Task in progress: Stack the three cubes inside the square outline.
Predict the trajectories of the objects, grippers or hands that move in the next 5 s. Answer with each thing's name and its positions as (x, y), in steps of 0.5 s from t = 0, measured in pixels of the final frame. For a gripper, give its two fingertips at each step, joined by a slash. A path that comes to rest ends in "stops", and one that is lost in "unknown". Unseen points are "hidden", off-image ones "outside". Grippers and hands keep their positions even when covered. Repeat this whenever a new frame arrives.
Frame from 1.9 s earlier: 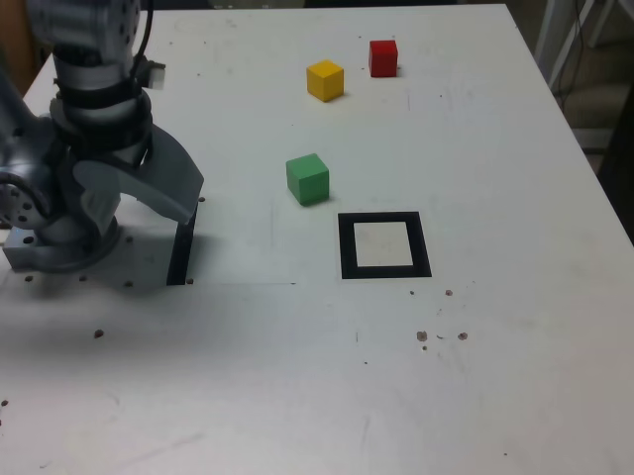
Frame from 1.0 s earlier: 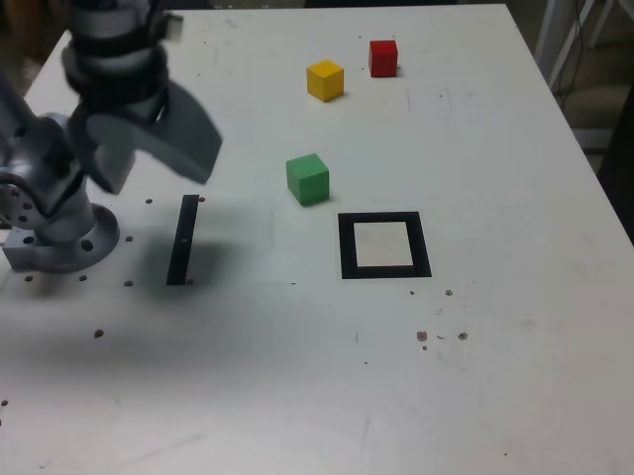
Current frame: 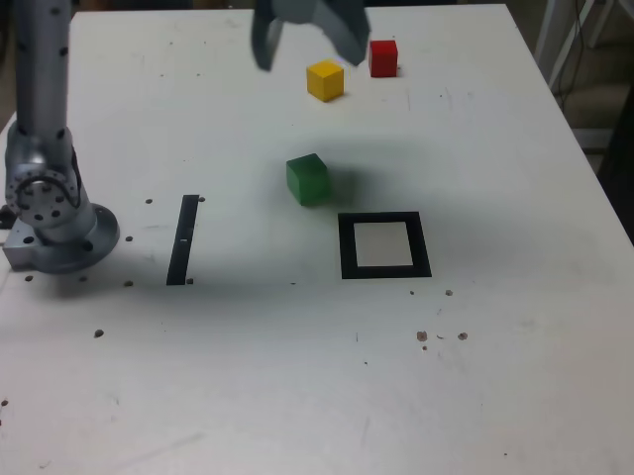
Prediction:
red cube: (383, 58) (383, 58) (383, 58) (383, 58) (383, 58) (383, 58) (381, 58) (375, 57) (379, 39) (382, 78) (325, 155)
gripper: (355, 83)/(275, 57) (407, 31)/(333, 15) (413, 27)/(348, 16) (414, 56)/(355, 44) (412, 75)/(358, 63) (407, 71)/(366, 63) (403, 69)/(368, 63) (387, 65)/(369, 62) (393, 47)/(376, 45) (394, 78)/(372, 75) (335, 162)/(310, 160)

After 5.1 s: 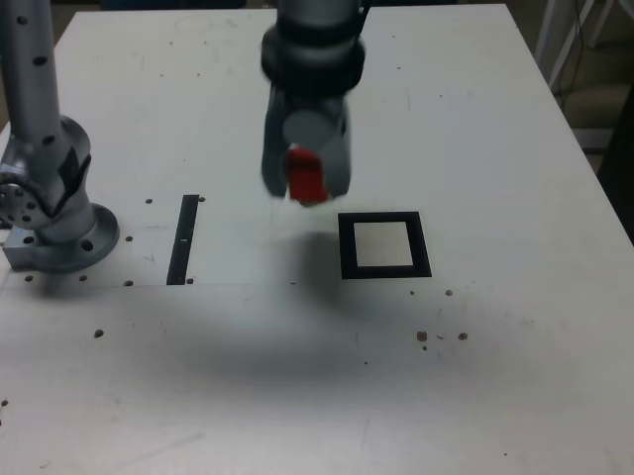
red cube: (306, 175) (331, 222) (366, 224) (379, 218) (380, 223) (385, 231) stops
gripper: (320, 188)/(295, 186) (345, 236)/(319, 233) (380, 239)/(355, 234) (396, 235)/(367, 229) (417, 250)/(373, 242) (442, 254)/(362, 237) (440, 197)/(349, 188) (403, 56)/(323, 51) (362, 37)/(299, 36) (354, 63)/(295, 61) (354, 79)/(303, 77)

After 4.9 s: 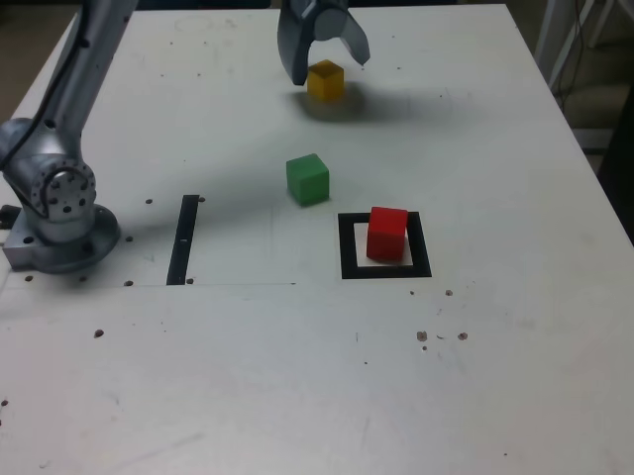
yellow cube: (325, 80) (326, 81) (325, 81) (322, 83) (334, 73) (353, 85) (354, 141) (370, 174) (385, 195) (388, 204) (390, 209)
gripper: (354, 77)/(301, 76) (354, 82)/(307, 82) (338, 85)/(305, 86) (328, 89)/(307, 90) (337, 72)/(320, 72) (372, 91)/(351, 88) (363, 161)/(339, 157) (381, 188)/(356, 184) (397, 210)/(372, 205) (418, 222)/(374, 213) (447, 224)/(368, 207)

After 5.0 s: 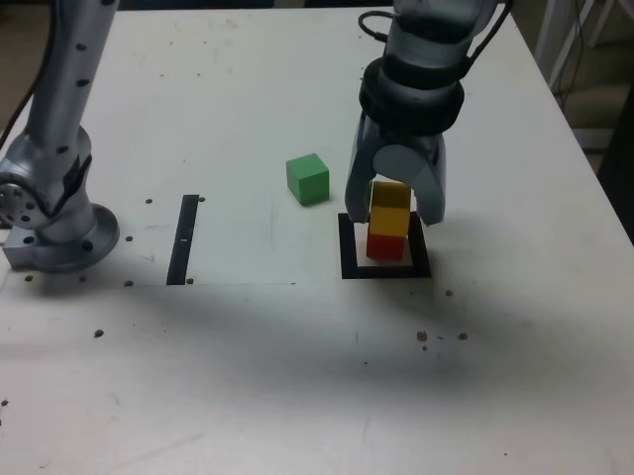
green cube: (308, 179) (308, 179) (308, 179) (308, 179) (308, 179) (309, 179) (314, 178) (313, 160) (337, 97) (364, 134) (386, 166)
gripper: (447, 224)/(368, 207) (422, 164)/(330, 149) (330, 136)/(248, 137) (337, 157)/(266, 163) (337, 179)/(277, 181) (322, 188)/(284, 190) (315, 189)/(295, 191) (301, 168)/(297, 168) (329, 105)/(324, 104) (376, 140)/(370, 139) (377, 173)/(371, 171)

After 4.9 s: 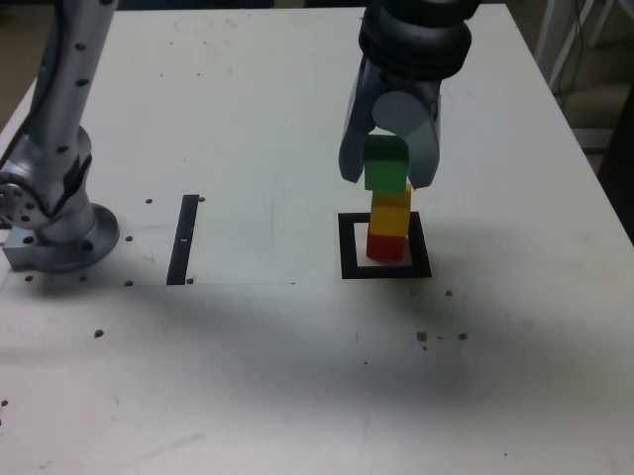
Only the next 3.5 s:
green cube: (385, 163) (387, 176) (390, 177) stops
gripper: (376, 171)/(371, 170) (382, 185)/(371, 182) (410, 195)/(374, 185) (459, 197)/(367, 173) (459, 178)/(365, 157) (381, 118)/(278, 106) (287, 165)/(194, 152) (226, 218)/(140, 196)

